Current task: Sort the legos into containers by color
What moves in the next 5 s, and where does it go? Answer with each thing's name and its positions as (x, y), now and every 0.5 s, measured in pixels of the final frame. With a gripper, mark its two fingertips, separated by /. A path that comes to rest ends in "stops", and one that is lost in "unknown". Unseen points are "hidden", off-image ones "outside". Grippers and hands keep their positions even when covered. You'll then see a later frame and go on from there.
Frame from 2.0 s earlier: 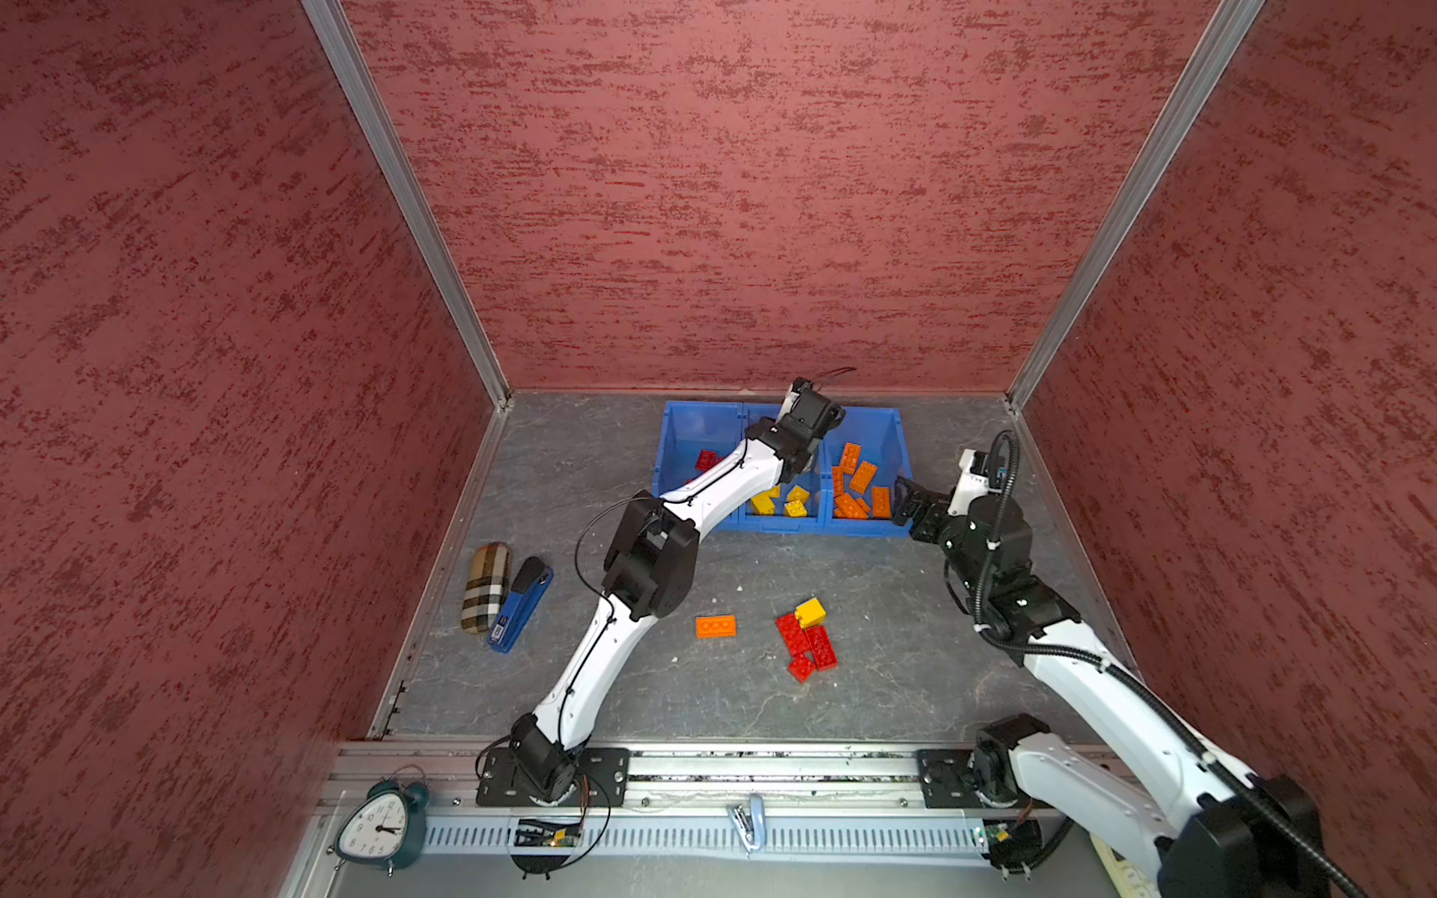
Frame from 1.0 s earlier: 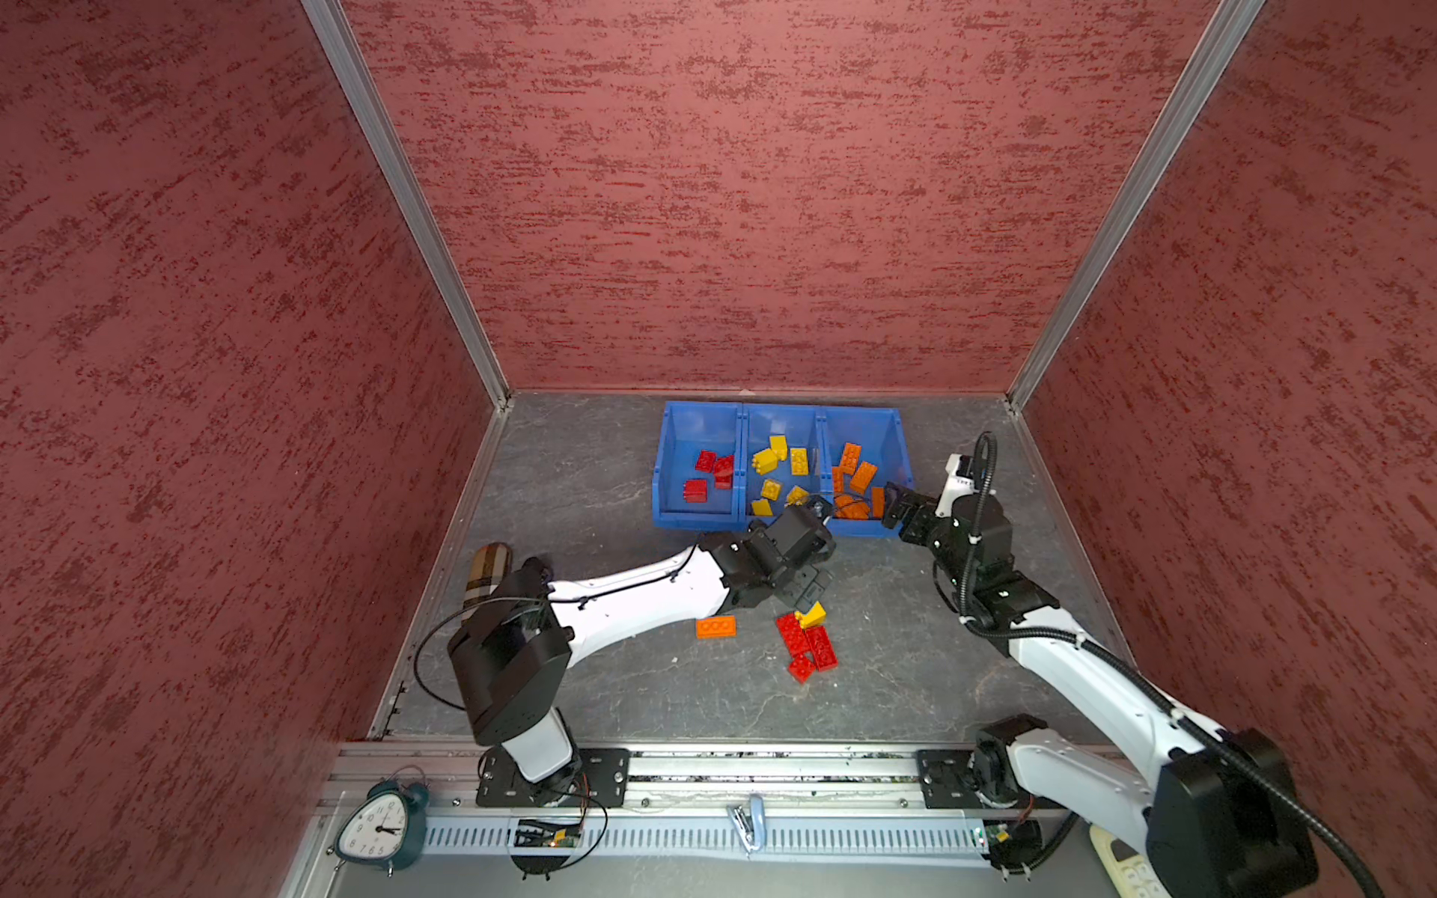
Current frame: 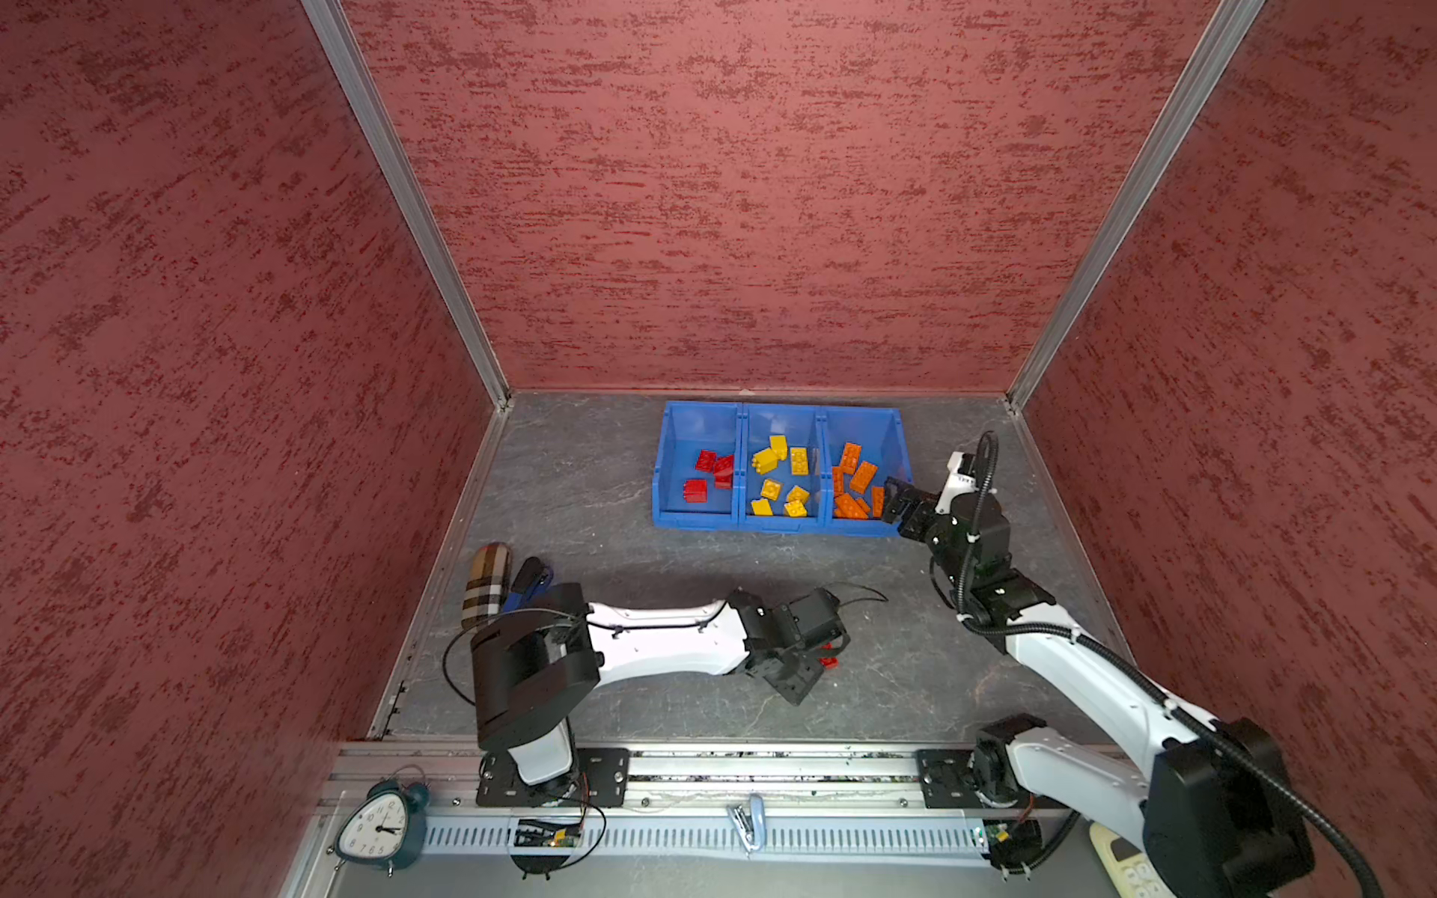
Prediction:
robot's left gripper: (782, 656)/(806, 682) (790, 655)/(813, 679) (794, 654)/(810, 672) (777, 625)/(791, 638) (696, 480)/(713, 482) (690, 450)/(729, 454) (686, 455)/(743, 459) (668, 471)/(725, 470) (661, 475)/(718, 472) (662, 479)/(719, 477) (642, 521)/(701, 523)
robot's right gripper: (888, 480)/(937, 495) (885, 482)/(933, 496) (890, 480)/(939, 494) (877, 491)/(925, 506) (882, 484)/(930, 497) (865, 510)/(912, 512) (821, 577)/(861, 564) (799, 607)/(826, 591) (806, 616)/(825, 604) (789, 564)/(809, 551) (769, 495)/(791, 487)

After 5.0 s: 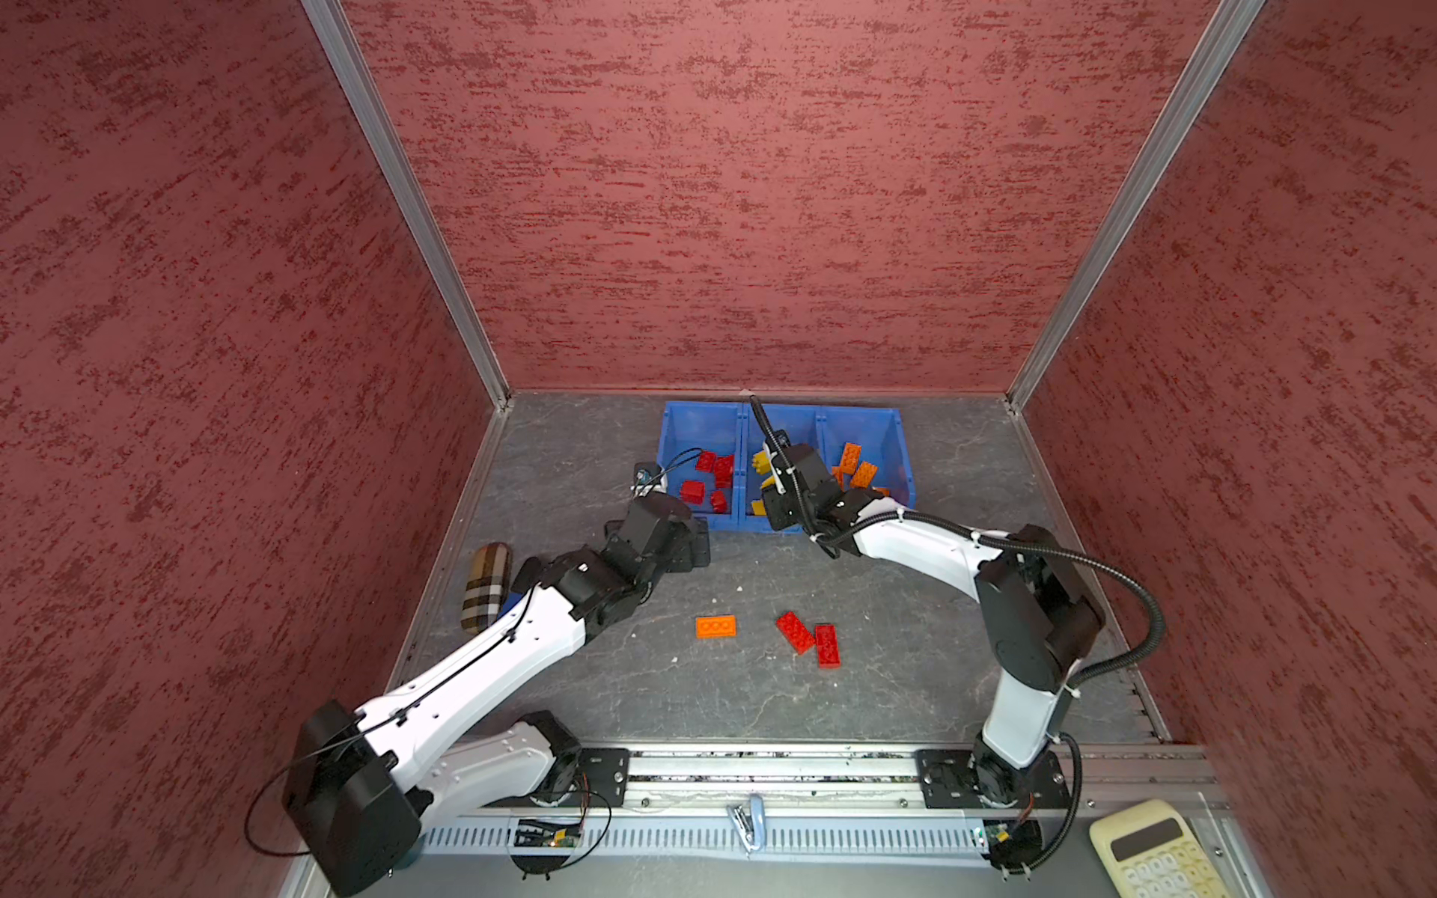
long red lego brick: (793, 631) (793, 631) (793, 631) (793, 631) hidden hidden hidden hidden hidden (680, 505) hidden
robot's left gripper: (640, 524)/(700, 525) (692, 557)/(745, 577) (734, 557)/(781, 590) (768, 589)/(803, 637) (776, 617)/(803, 662) (790, 614)/(810, 646) (766, 591)/(792, 618) (704, 503)/(739, 513) (678, 457)/(712, 457) (686, 446)/(730, 446) (689, 452)/(743, 454)
robot's right gripper: (770, 493)/(792, 485) (764, 466)/(799, 456) (794, 486)/(845, 476) (847, 518)/(901, 524) (857, 506)/(910, 518) (858, 502)/(911, 514) (839, 510)/(891, 515) (802, 510)/(852, 505) (798, 511)/(847, 505) (801, 520)/(851, 513) (787, 546)/(833, 529)

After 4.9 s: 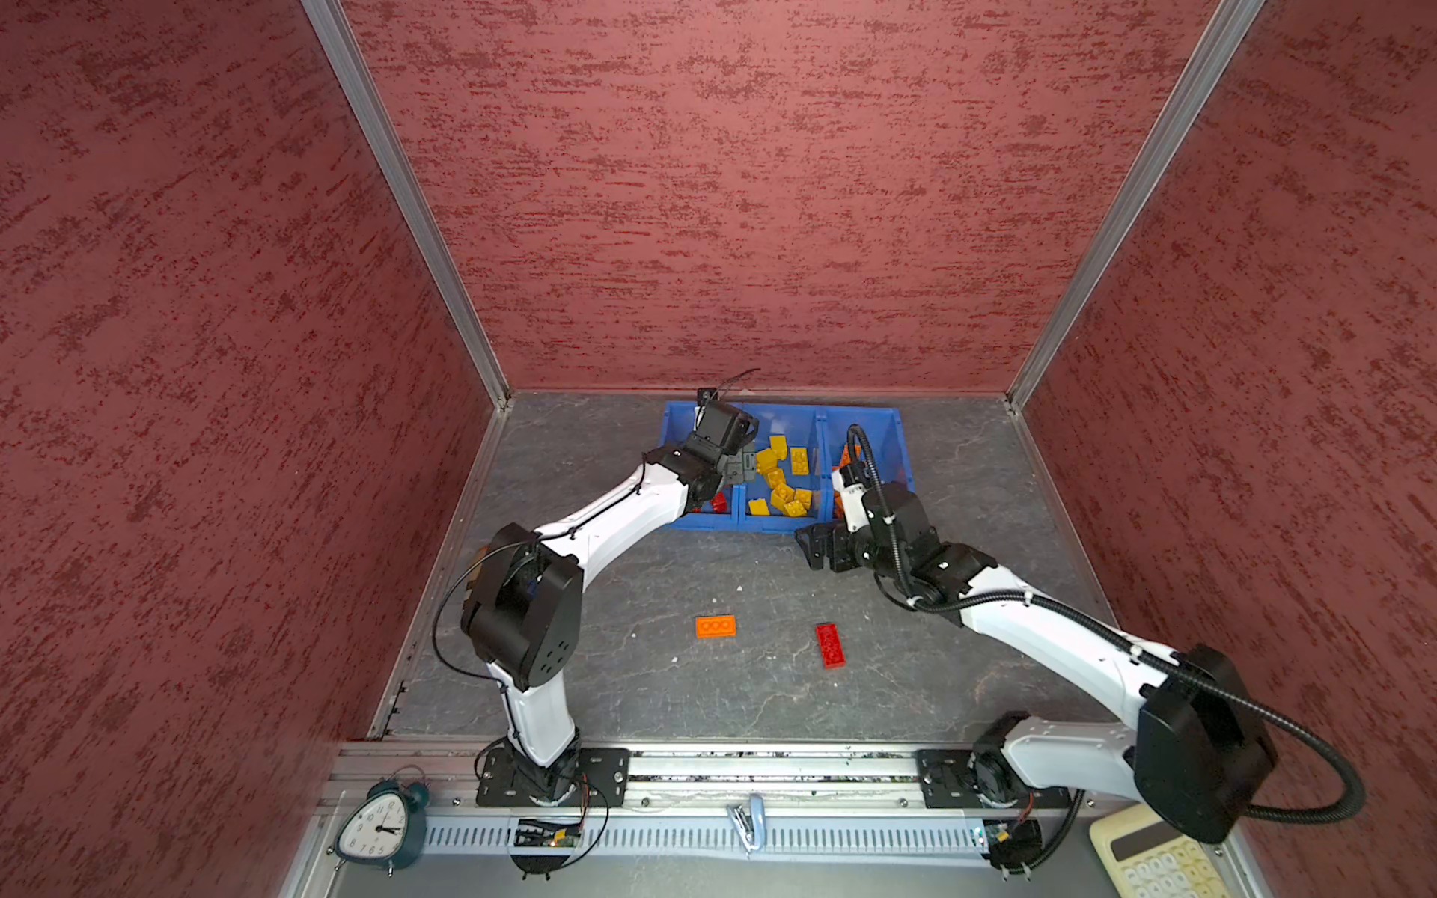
orange lego brick: (716, 626) (716, 626) (716, 626) (718, 621) (753, 603) (834, 518) (887, 489) hidden (855, 469) stops
robot's left gripper: (688, 452)/(740, 454) (622, 493)/(679, 480) (577, 534)/(633, 510) (575, 539)/(631, 514) (599, 537)/(655, 518) (639, 516)/(696, 510) (715, 511)/(769, 531) (780, 546)/(822, 587) (793, 575)/(827, 624) (816, 604)/(837, 662) (825, 612)/(835, 666)
robot's right gripper: (795, 536)/(842, 524) (738, 642)/(755, 597) (717, 647)/(721, 606) (716, 632)/(718, 611) (747, 620)/(751, 601) (839, 513)/(855, 505) (868, 485)/(885, 484) (861, 442)/(882, 441) (853, 449)/(894, 445) (886, 502)/(938, 515) (898, 495)/(951, 510)

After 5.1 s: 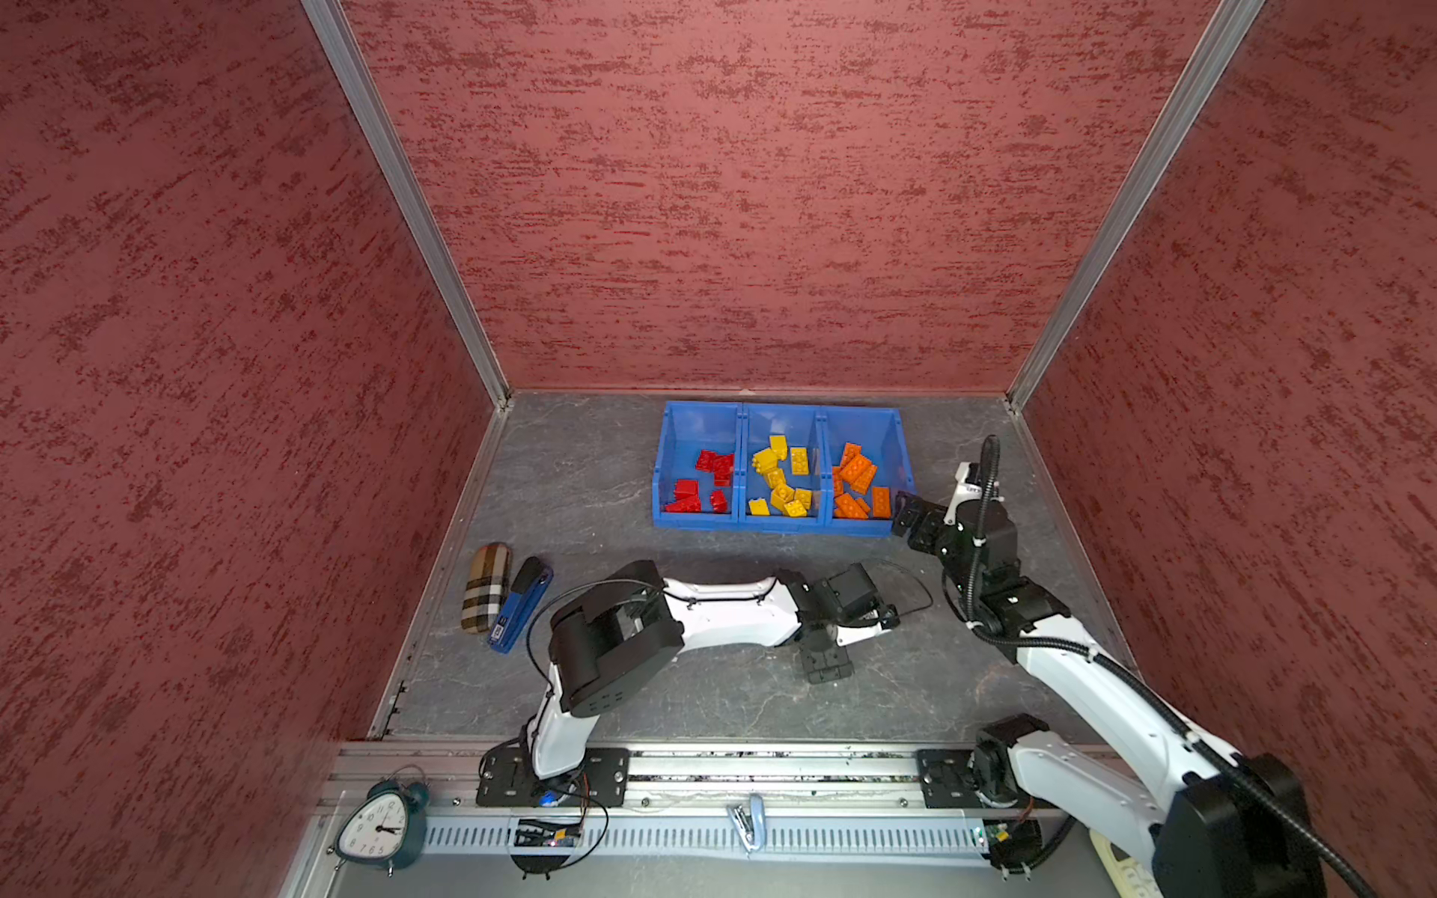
long red lego brick: hidden hidden hidden (766, 528) hidden hidden hidden (696, 453) stops
robot's left gripper: (825, 616)/(834, 667) (825, 621)/(833, 658) (799, 584)/(817, 617) (735, 503)/(766, 520) (680, 450)/(713, 448) (682, 429)/(721, 428) (670, 436)/(724, 434) (568, 515)/(629, 501) (515, 563)/(574, 546) (550, 510)/(604, 504) (547, 505)/(601, 499)
robot's right gripper: (899, 495)/(952, 510) (899, 494)/(951, 510) (869, 499)/(918, 507) (833, 500)/(875, 498) (835, 497)/(877, 495) (843, 494)/(889, 493) (863, 493)/(913, 496) (932, 494)/(989, 507) (959, 491)/(1015, 509) (951, 495)/(1006, 509) (940, 502)/(993, 512)

